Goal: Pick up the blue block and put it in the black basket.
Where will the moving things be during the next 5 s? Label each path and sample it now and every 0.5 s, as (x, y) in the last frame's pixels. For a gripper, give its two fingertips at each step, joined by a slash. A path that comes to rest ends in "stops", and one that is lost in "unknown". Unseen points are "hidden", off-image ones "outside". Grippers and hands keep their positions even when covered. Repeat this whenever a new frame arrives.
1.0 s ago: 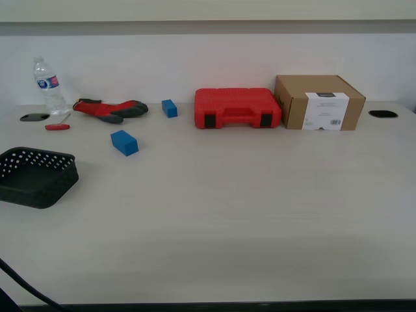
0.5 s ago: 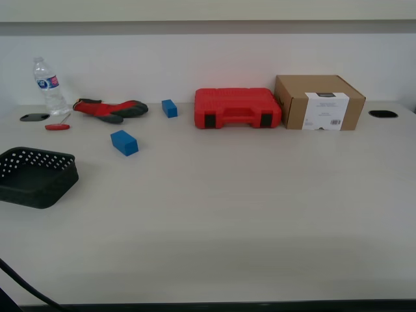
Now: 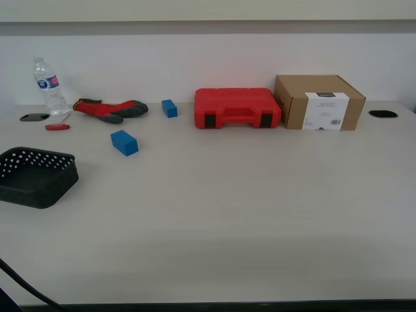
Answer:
blue block: (124, 143) (124, 143) (124, 143) (126, 142) (134, 137) (142, 132) (101, 121) (47, 107) (38, 147) (39, 162) (43, 171)
robot's left gripper: outside (75, 32)/(75, 32) (125, 116)/(125, 116) (119, 129)/(119, 129) (106, 134)/(123, 127) (148, 148)/(157, 139) (97, 79)/(110, 80) (35, 109)/(51, 114) (21, 161)/(38, 164) (16, 163)/(47, 168) (38, 154)/(38, 154)

